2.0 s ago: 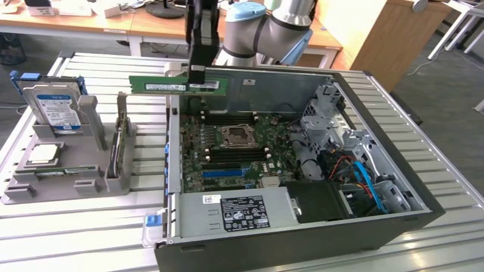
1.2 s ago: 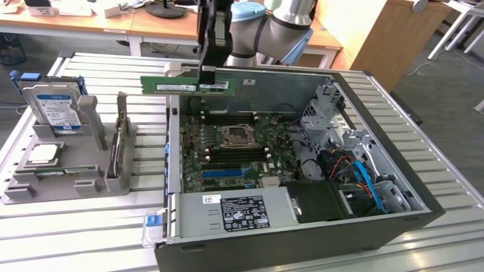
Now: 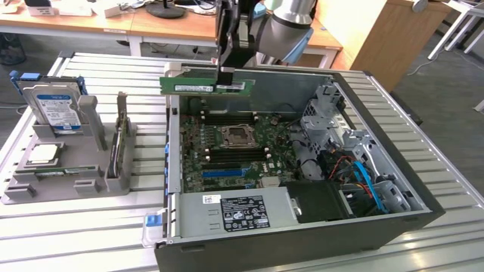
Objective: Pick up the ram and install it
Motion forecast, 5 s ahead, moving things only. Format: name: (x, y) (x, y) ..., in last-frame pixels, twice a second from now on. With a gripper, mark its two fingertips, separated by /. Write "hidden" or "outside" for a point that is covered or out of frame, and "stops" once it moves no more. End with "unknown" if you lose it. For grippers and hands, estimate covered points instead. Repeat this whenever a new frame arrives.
green RAM stick: (207, 87) (213, 87) (219, 88) (226, 88) (233, 88) (240, 88) (247, 89) (251, 89) (252, 89) (253, 87) (252, 85)
black robot gripper: (224, 85)/(225, 81) (230, 86)/(231, 81) (237, 86)/(238, 82) (244, 86)/(244, 82) (251, 87)/(251, 82) (258, 87)/(258, 82) (264, 87)/(264, 83) (270, 88)/(269, 83) (271, 88)/(270, 83) (271, 86)/(270, 82) (270, 84)/(269, 79)

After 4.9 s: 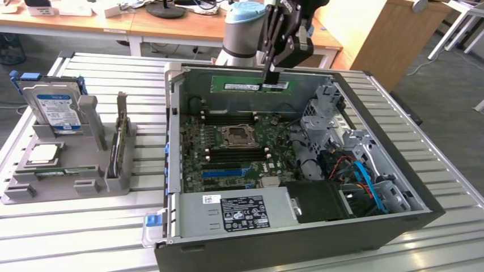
green RAM stick: (253, 85) (252, 82) (251, 80) (251, 77) (250, 74) (250, 72) (250, 71) (251, 71) (252, 73) stops
black robot gripper: (270, 85)/(269, 80) (269, 81)/(268, 77) (268, 78)/(267, 74) (267, 75)/(266, 72) (266, 73)/(265, 69) (266, 71)/(265, 67) (266, 70)/(265, 66) (266, 70)/(266, 66) (268, 71)/(267, 67) stops

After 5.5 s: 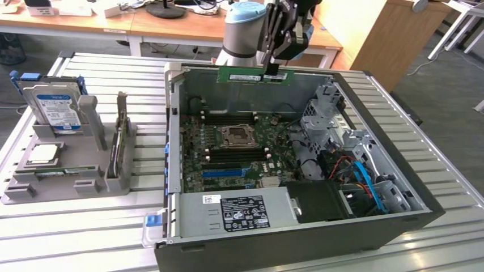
green RAM stick: (256, 76) (254, 79) (253, 81) (253, 83) (252, 86) (251, 89) (251, 91) (250, 93) (250, 94) stops
black robot gripper: (271, 75)/(270, 71) (270, 78)/(269, 74) (269, 80)/(268, 76) (269, 82)/(268, 78) (268, 85)/(267, 81) (267, 88)/(266, 84) (266, 90)/(265, 86) (265, 92)/(265, 88) (265, 93)/(264, 90) stops

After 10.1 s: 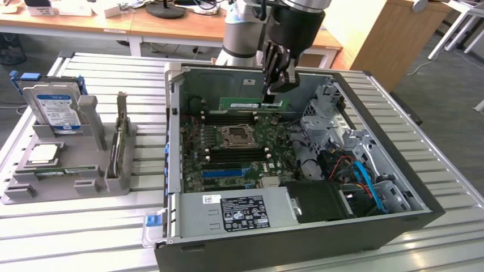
green RAM stick: (253, 104) (253, 106) (253, 107) (252, 109) (252, 110) (252, 111) (252, 111) (252, 112) (251, 113) stops
black robot gripper: (268, 104)/(267, 100) (267, 105)/(266, 101) (267, 106)/(266, 102) (266, 107)/(265, 104) (266, 109)/(265, 105) (265, 109)/(265, 105) (265, 110)/(265, 106) (265, 111)/(265, 107) (265, 112)/(264, 108) stops

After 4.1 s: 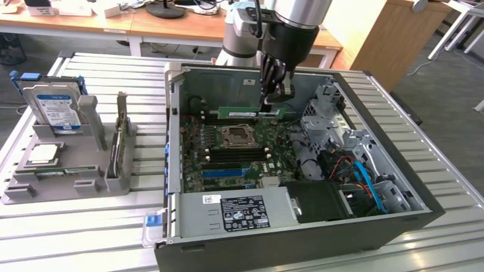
green RAM stick: (251, 113) (251, 115) (250, 117) (250, 118) (250, 120) (249, 121) (249, 122) stops
black robot gripper: (265, 113)/(264, 109) (264, 114)/(263, 111) (264, 116)/(263, 112) (263, 118)/(262, 114) (263, 119)/(262, 115) (262, 120)/(261, 116) (262, 122)/(261, 118) stops

